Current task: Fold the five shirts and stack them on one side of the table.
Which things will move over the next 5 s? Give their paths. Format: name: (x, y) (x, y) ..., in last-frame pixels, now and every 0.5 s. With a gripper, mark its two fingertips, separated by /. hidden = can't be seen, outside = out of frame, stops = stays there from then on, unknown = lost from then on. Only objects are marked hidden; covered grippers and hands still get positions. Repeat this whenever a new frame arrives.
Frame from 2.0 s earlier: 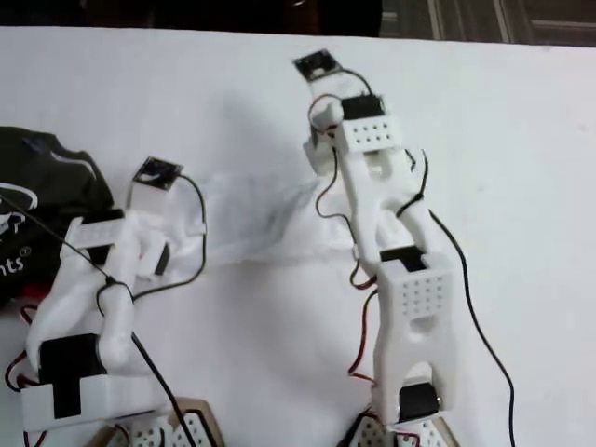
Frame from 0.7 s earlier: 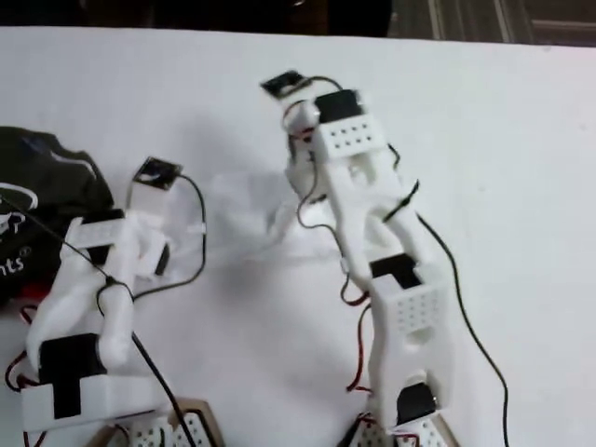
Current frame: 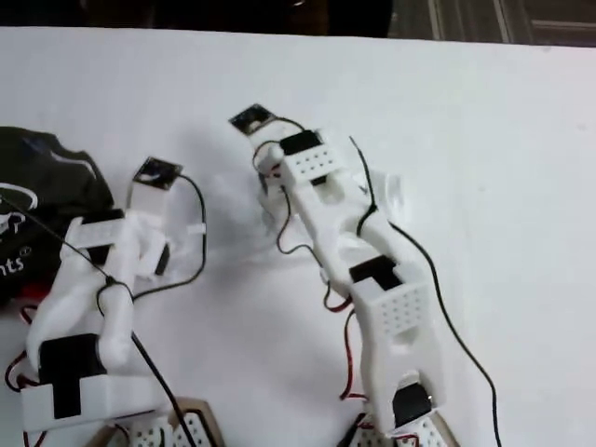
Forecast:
left gripper: (156, 256)/(147, 254) (156, 256)/(147, 254) (156, 256)/(147, 254) (158, 254)/(148, 253) (164, 246)/(155, 244) (155, 247)/(145, 245) (145, 236)/(127, 236) (151, 234)/(122, 235) (165, 234)/(127, 236) (169, 229)/(129, 232) (161, 221)/(122, 224)
right gripper: (278, 223)/(297, 210) (326, 201)/(346, 191) (359, 214)/(379, 203) (386, 229)/(407, 218) (396, 251)/(417, 240) (412, 274)/(433, 264) (412, 274)/(433, 264) (412, 274)/(433, 264) (412, 275)/(433, 264) (411, 276)/(432, 266) (415, 277)/(437, 267)

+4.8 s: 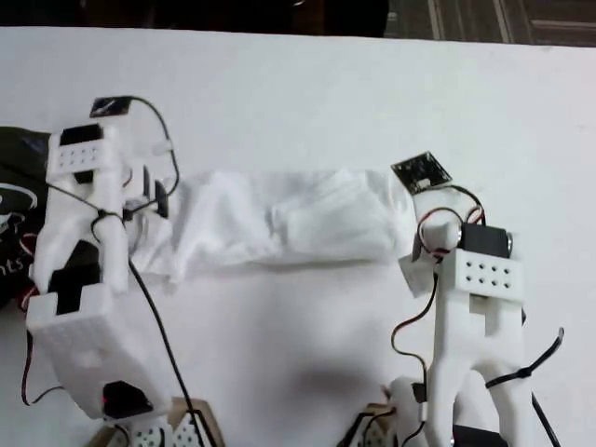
white shirt: (273, 220) (273, 220) (258, 221) (242, 222) (272, 219) (302, 217) (305, 218) stops
left gripper: (156, 219)/(116, 223) (167, 223)/(131, 226) (149, 226)/(126, 227) (137, 218)/(129, 218) (228, 204)/(220, 200) (325, 204)/(318, 198) (349, 211)/(334, 198) (327, 206)/(305, 189) (281, 191)/(257, 179) (261, 181)/(237, 173) (249, 181)/(230, 175)
right gripper: (411, 277)/(432, 266) (422, 278)/(444, 269) (434, 296)/(456, 289) (439, 324)/(461, 321) (436, 330)/(457, 328) (436, 330)/(457, 328) (436, 330)/(457, 328) (436, 330)/(457, 328) (440, 318)/(461, 318) (382, 267)/(403, 262) (349, 259)/(369, 251)

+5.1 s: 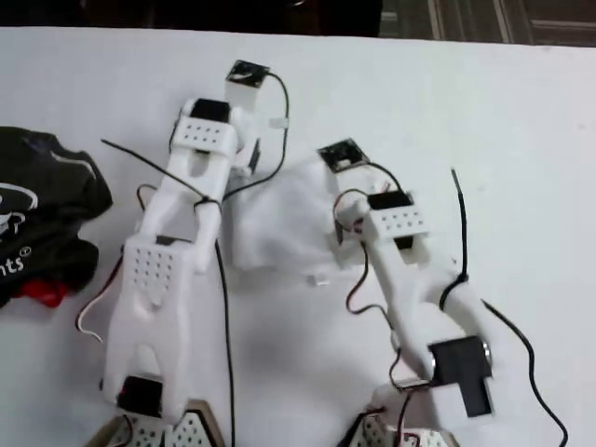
left gripper: (246, 181)/(228, 176) (247, 164)/(230, 160) (251, 170)/(236, 165) (256, 183)/(243, 179) (247, 197)/(234, 193) (247, 223)/(235, 218) (245, 241)/(233, 236) (248, 235)/(235, 229) (223, 211)/(205, 206) (186, 200)/(165, 198) (162, 199)/(141, 198)
right gripper: (346, 261)/(365, 252) (342, 239)/(362, 230) (349, 248)/(368, 240) (360, 269)/(376, 262) (356, 218)/(374, 213) (346, 179)/(364, 174) (349, 183)/(365, 179) (352, 174)/(369, 171) (341, 180)/(364, 175) (330, 199)/(359, 192) (328, 215)/(353, 208)

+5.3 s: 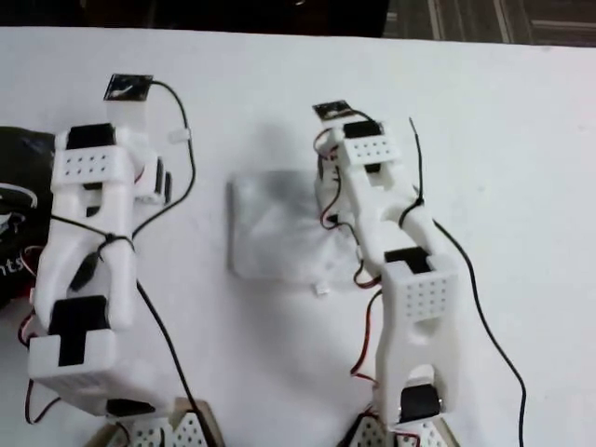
white shirt: (304, 227) (389, 168) (453, 152) stops
black shirt with white print: (45, 210) (45, 210) (45, 210) (45, 210) (45, 210) (45, 210) (44, 208) (44, 203) (43, 197) (158, 211) (184, 218)
left gripper: (162, 199)/(141, 198) (162, 199)/(141, 198) (162, 199)/(141, 198) (162, 199)/(141, 198) (115, 191)/(90, 194) (45, 183)/(15, 190) outside outside (19, 177)/(9, 183) (192, 225)/(182, 221) (221, 234)/(189, 219)
right gripper: (332, 218)/(343, 214) (425, 155)/(435, 153) (481, 156)/(490, 155) (484, 149)/(505, 146) (484, 136)/(509, 134) (465, 130)/(491, 129) (438, 161)/(462, 159) (415, 241)/(438, 238) (392, 322)/(413, 317) stops

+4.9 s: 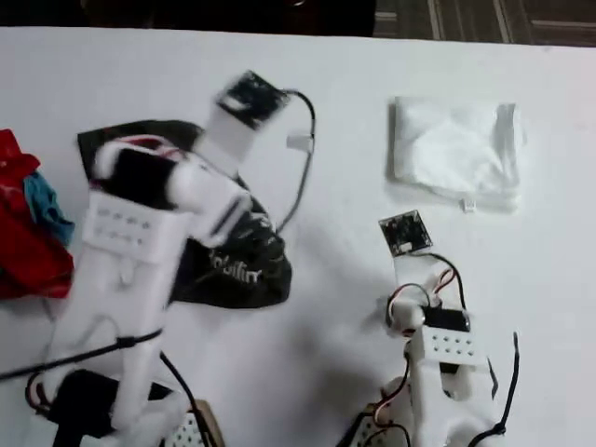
black shirt with white print: (184, 218) (184, 218) (184, 218) (184, 218) (184, 218) (184, 219) (180, 222) (179, 223) (179, 223) (197, 212) (226, 206)
left gripper: (233, 231)/(201, 214) (173, 248)/(141, 239) (145, 264)/(113, 260) (149, 269)/(115, 265) (155, 270)/(122, 264) (150, 272)/(136, 267) (127, 273)/(116, 269) (117, 277)/(107, 274) (116, 276)/(106, 273) (101, 243)/(91, 241) (81, 192)/(72, 190)
right gripper: (390, 326)/(412, 320) (390, 326)/(412, 320) (390, 326)/(412, 320) (390, 326)/(412, 320) (390, 326)/(412, 320) (391, 320)/(412, 314) (330, 245)/(352, 236) (261, 202)/(281, 192) (230, 215)/(243, 207) (255, 181)/(265, 177) (309, 164)/(318, 161)

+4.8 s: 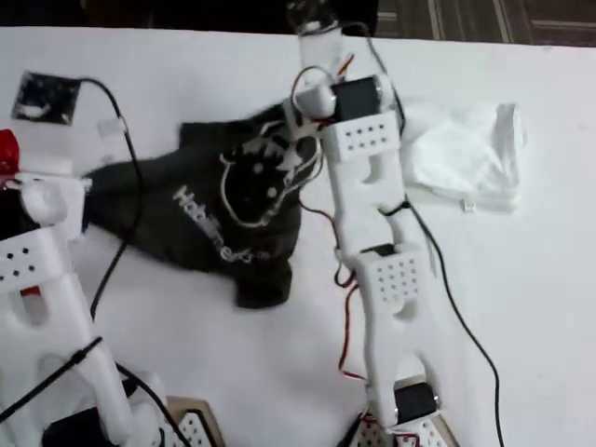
black shirt with white print: (219, 198) (236, 218) (254, 250) (254, 250) (257, 251) (258, 251) (257, 252) (255, 253) (254, 253) (258, 245) (256, 245)
left gripper: (84, 201)/(74, 199) (76, 178)/(67, 175) (117, 250)/(108, 246) (119, 256)/(110, 252) (126, 264)/(116, 260) (128, 269)/(118, 265) (122, 273)/(112, 269) (117, 277)/(107, 274) (115, 273)/(105, 270) (106, 245)/(96, 243) (113, 235)/(103, 232)
right gripper: (296, 138)/(305, 135) (328, 203)/(337, 199) (339, 305)/(348, 301) (343, 307)/(353, 302) (347, 261)/(365, 253) (320, 207)/(341, 196) (268, 177)/(288, 166) (260, 192)/(274, 183) (264, 190)/(273, 184) (286, 160)/(296, 155) (312, 184)/(322, 179)

